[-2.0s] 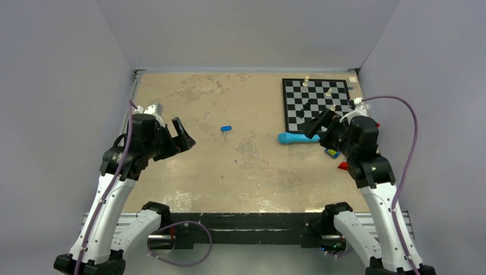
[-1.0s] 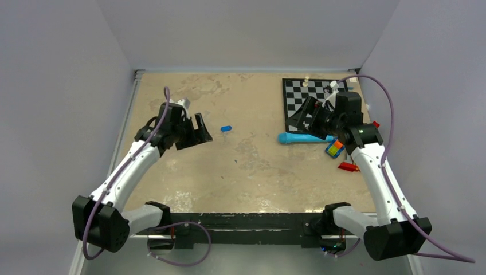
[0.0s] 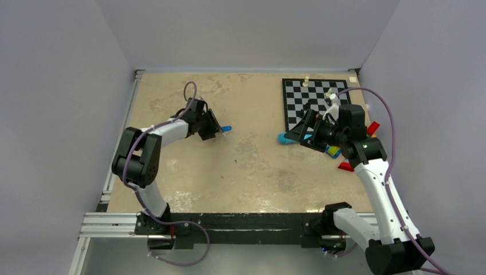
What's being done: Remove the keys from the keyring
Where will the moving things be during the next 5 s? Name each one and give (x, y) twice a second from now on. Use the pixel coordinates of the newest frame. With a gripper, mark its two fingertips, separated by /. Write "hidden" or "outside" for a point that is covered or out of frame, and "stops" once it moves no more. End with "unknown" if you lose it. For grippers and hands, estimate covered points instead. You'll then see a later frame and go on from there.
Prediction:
keyring with silver key and blue tag: (226, 131) (226, 131) (226, 131) (225, 131) (225, 130) (224, 121) (226, 105) (220, 101) (214, 103) (212, 107) (212, 108)
robot's left gripper: (215, 136)/(223, 131) (217, 132)/(223, 129) (219, 132)/(222, 130) (221, 131)/(221, 130) (221, 130)/(221, 130) (222, 117)/(222, 117) (223, 99)/(223, 99) (215, 93)/(215, 93) (208, 96)/(209, 96) (203, 104)/(203, 104) (205, 103)/(205, 103)
robot's right gripper: (285, 135)/(300, 142) (285, 136)/(300, 144) (285, 138)/(300, 145) (285, 138)/(300, 145) (285, 138)/(300, 145) (283, 128)/(297, 134) (280, 114)/(288, 115) (261, 107)/(264, 105) (239, 99)/(242, 97) (241, 103)/(244, 103) (232, 104)/(236, 105)

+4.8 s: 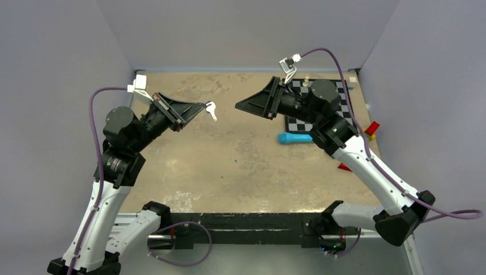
keyring with silver key and blue tag: (211, 109) (212, 105) (213, 104) (213, 103) (213, 103) (211, 103) (212, 105) (216, 113) (225, 131) (229, 139) (228, 139)
robot's left gripper: (204, 104)/(204, 104) (205, 102)/(205, 102) (206, 99)/(206, 99) (206, 97)/(206, 97) (206, 96)/(206, 96) (205, 97)/(206, 96) (205, 97)/(205, 97) (203, 108)/(208, 101) (197, 107)/(207, 106) (210, 119)/(216, 122) (215, 127)/(218, 129)
robot's right gripper: (236, 105)/(240, 106) (229, 100)/(232, 101) (219, 97)/(222, 99) (213, 95)/(216, 96) (210, 97)/(212, 98) (207, 99)/(208, 99) (208, 100)/(208, 100) (212, 105)/(212, 105) (223, 124)/(223, 124) (225, 136)/(225, 136) (224, 134)/(224, 134)

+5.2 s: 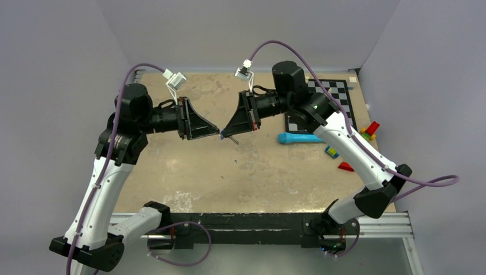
keyring with silver key and blue tag: (227, 137) (227, 136) (226, 134) (222, 129) (216, 123) (212, 118) stops
robot's left gripper: (217, 128)/(219, 129) (220, 128)/(220, 128) (219, 125)/(219, 125) (214, 119)/(215, 119) (208, 113)/(209, 113) (206, 113)/(206, 113) (206, 115)/(206, 114) (206, 114)/(206, 114) (206, 112)/(206, 112) stops
robot's right gripper: (223, 133)/(223, 133) (221, 132)/(221, 132) (220, 130)/(220, 130) (217, 124)/(217, 124) (212, 117)/(212, 117) (210, 111)/(210, 111) (210, 112)/(211, 112) (217, 112)/(219, 112) (213, 118)/(213, 118) (210, 118)/(211, 118) (209, 114)/(209, 113)

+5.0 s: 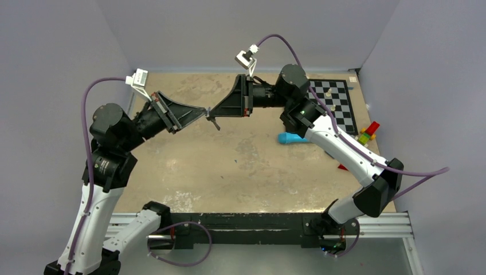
keyring with silver key and blue tag: (211, 118) (211, 119) (227, 138) (251, 163) (249, 168) (240, 165) (235, 157) (230, 149) (231, 146) (235, 144) (238, 147)
robot's left gripper: (205, 109)/(205, 109) (204, 110)/(204, 109) (202, 114)/(206, 112) (196, 128)/(208, 130) (222, 131)/(224, 137) (232, 127)/(225, 131) (234, 134)/(227, 134) (229, 137)/(224, 138) (226, 138)/(223, 138) (227, 128)/(221, 131) (226, 126)/(228, 129)
robot's right gripper: (209, 114)/(209, 113) (209, 114)/(209, 114) (216, 128)/(216, 128) (254, 163)/(254, 163) (250, 169)/(250, 169) (238, 162)/(238, 162) (234, 155)/(234, 154) (230, 145)/(230, 145) (231, 139)/(231, 139) (237, 140)/(237, 140) (240, 140)/(240, 140)

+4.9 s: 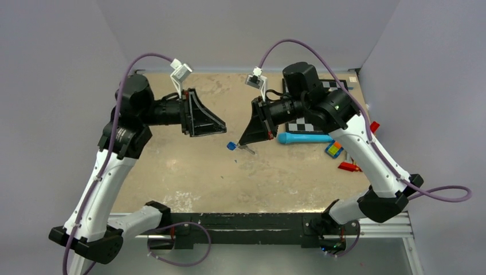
keyring with silver key and blue tag: (238, 147) (235, 147) (235, 147) (236, 148) (236, 148) (232, 144) (229, 139) (227, 134) (226, 132) (230, 132) (233, 137)
robot's left gripper: (225, 123)/(226, 128) (231, 137)/(233, 140) (233, 137)/(234, 139) (236, 139)/(237, 140) (237, 140)/(237, 140) (235, 135)/(235, 135) (231, 128)/(231, 128) (229, 123)/(229, 123) (227, 120)/(227, 120) (229, 119)/(229, 119) (228, 120)/(232, 124)
robot's right gripper: (240, 141)/(240, 141) (238, 140)/(238, 140) (238, 141)/(238, 141) (238, 141)/(238, 141) (238, 141)/(238, 141) (235, 136)/(235, 136) (233, 130)/(233, 130) (231, 126)/(231, 126) (231, 124)/(231, 124) (231, 124)/(231, 124) (233, 131)/(233, 131)

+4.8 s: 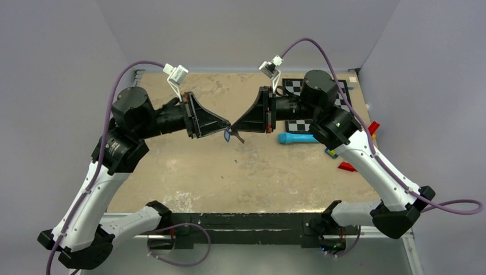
keyring with silver key and blue tag: (232, 134) (235, 143) (239, 152) (239, 153) (239, 152) (238, 151) (239, 147) (239, 145) (238, 141) (236, 134) (238, 132)
robot's left gripper: (229, 122)/(230, 123) (222, 115)/(230, 122) (230, 125)/(234, 130) (231, 134)/(233, 138) (233, 138)/(235, 142) (235, 141)/(235, 141) (236, 138)/(236, 138) (235, 135)/(235, 135) (234, 131)/(234, 131) (232, 123)/(232, 123) (232, 122)/(232, 122)
robot's right gripper: (232, 127)/(232, 127) (236, 138)/(236, 138) (238, 144)/(238, 144) (238, 144)/(238, 144) (238, 143)/(238, 143) (237, 143)/(237, 143) (235, 142)/(235, 137) (234, 138)/(234, 137) (233, 135)/(233, 134) (230, 129)/(230, 124) (235, 124)/(235, 121)

